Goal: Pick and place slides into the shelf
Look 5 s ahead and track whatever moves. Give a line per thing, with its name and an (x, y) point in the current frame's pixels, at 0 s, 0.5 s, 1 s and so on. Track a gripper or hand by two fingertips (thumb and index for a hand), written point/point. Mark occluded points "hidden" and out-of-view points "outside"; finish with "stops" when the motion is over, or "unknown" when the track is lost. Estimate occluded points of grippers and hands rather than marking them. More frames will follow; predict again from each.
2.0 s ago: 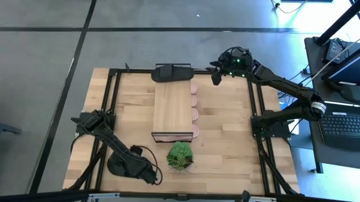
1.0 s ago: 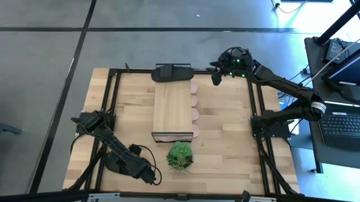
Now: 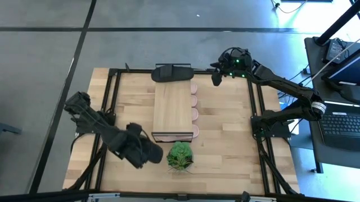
black slide sandal: (145, 150) (148, 132) (156, 102) (164, 78) (170, 72) (176, 67) (179, 64) (179, 64) (180, 64) (179, 66) (178, 69)
robot's left gripper: (137, 142)/(137, 142) (137, 135)/(137, 135) (146, 91)/(146, 91) (160, 62)/(160, 62) (169, 54)/(169, 54) (174, 56)/(174, 56) (175, 58)/(175, 58) (177, 59)/(177, 59) (177, 59)/(177, 59) (176, 59)/(177, 61) (169, 70)/(170, 72)
robot's right gripper: (207, 70)/(210, 65) (207, 71)/(211, 67) (206, 72)/(209, 70) (196, 75)/(198, 73) (192, 73)/(195, 72) (182, 78)/(185, 77) (182, 76)/(184, 76) (181, 76)/(183, 76) (181, 76)/(182, 76) (181, 78)/(182, 77) (183, 75)/(184, 75)

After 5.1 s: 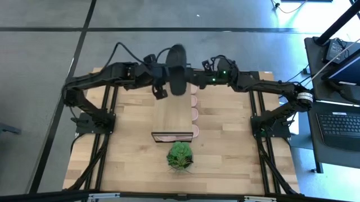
black slide sandal: (177, 70) (184, 98) (181, 104) (178, 104) (178, 104) (179, 103) (179, 101) (179, 99) stops
robot's left gripper: (168, 73)/(168, 75) (161, 82)/(162, 84) (160, 82)/(161, 84) stops
robot's right gripper: (183, 78)/(184, 78) (194, 101)/(194, 101) (190, 106)/(190, 106) (187, 106)/(187, 105) (188, 106)/(187, 106) (188, 106)/(187, 105) (188, 103)/(188, 102) (188, 100)/(187, 99) (188, 100)/(188, 98) (189, 95)/(190, 92) (201, 82)/(206, 78)

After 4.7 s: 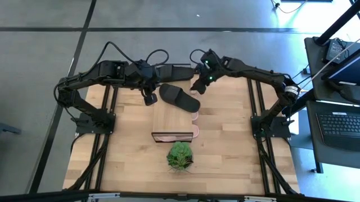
black slide sandal: (179, 98) (179, 98) (179, 98) (179, 98) (179, 98) (179, 98) (179, 95) (179, 93) (177, 91) (174, 91) (174, 88)
robot's left gripper: (159, 83)/(160, 85) (158, 83)/(158, 85) (144, 79)/(145, 81) (139, 85)/(140, 87) stops
robot's right gripper: (190, 90)/(193, 86) (205, 84)/(210, 80) (204, 95)/(208, 94) (200, 103)/(204, 102) (197, 102)/(202, 102) (195, 105)/(199, 105) (195, 104)/(196, 104) (195, 95)/(196, 95) (195, 87)/(196, 86) (190, 84)/(190, 84) (192, 83)/(193, 83)

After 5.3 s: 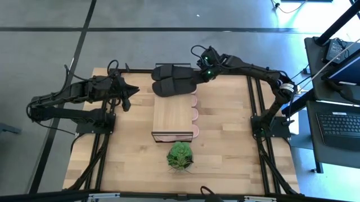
robot's left gripper: (139, 88)/(139, 89) (138, 88)/(139, 90) (138, 88)/(139, 90) (138, 88)/(139, 90) (138, 89)/(139, 90) (137, 87)/(137, 89) (126, 84)/(127, 85) (130, 89)/(131, 90) (136, 92)/(137, 93) (134, 87)/(135, 88) (124, 78)/(125, 78)
robot's right gripper: (192, 83)/(193, 82) (191, 85)/(192, 85) (190, 86)/(192, 86) (190, 87)/(193, 86) (190, 86)/(194, 85) (203, 81)/(207, 78) (212, 83)/(215, 78) (222, 92)/(223, 87) (225, 99)/(226, 94) (226, 98)/(228, 93) (231, 89)/(234, 85)

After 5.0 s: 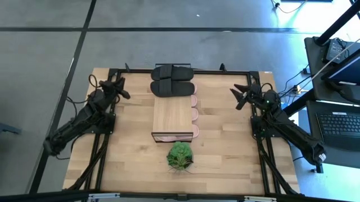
human hand: outside outside outside outside outside outside outside outside outside (341, 157)/(336, 155) (336, 149)/(331, 144)
robot's left gripper: (124, 78)/(125, 78) (121, 77)/(122, 77) (114, 74)/(115, 74) (122, 78)/(123, 78) stops

